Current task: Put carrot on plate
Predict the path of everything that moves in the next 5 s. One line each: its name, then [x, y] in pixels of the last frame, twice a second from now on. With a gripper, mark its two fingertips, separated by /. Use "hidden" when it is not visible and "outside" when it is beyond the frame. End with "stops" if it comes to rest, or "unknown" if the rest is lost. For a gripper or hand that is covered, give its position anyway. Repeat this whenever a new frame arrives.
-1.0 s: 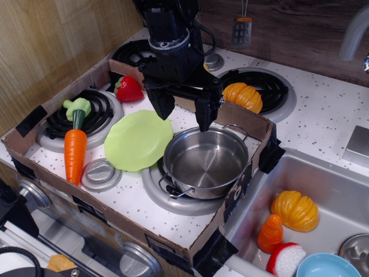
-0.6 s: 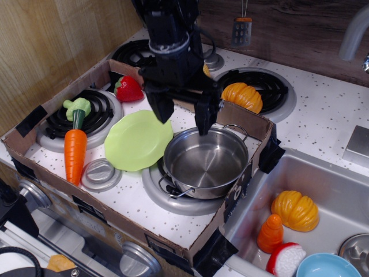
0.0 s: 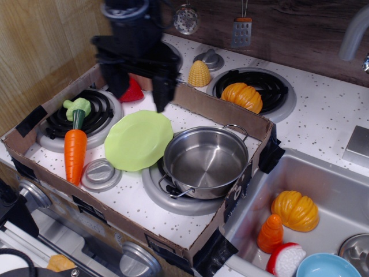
orange toy carrot with green stem: [76, 149] [76, 149] [76, 149] [76, 149] [76, 149] [77, 146] [78, 134] [113, 130] [148, 125] [155, 136] [155, 136]
black robot gripper: [118, 98]/[160, 111] [70, 123]/[112, 133] [44, 128]/[85, 137] [50, 137]/[89, 144] [61, 148]/[96, 154] [64, 146]/[92, 152] [67, 127]/[94, 134] [103, 123]/[128, 132] [139, 119]/[163, 130] [141, 114]/[174, 128] [124, 70]/[160, 96]

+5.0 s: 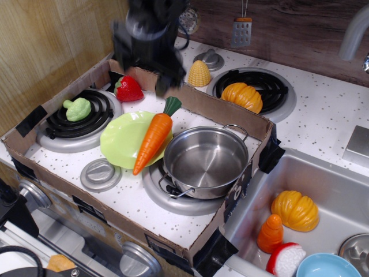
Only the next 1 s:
black robot gripper: [124, 70]/[160, 96] [134, 26]/[181, 55] [134, 18]/[184, 47]

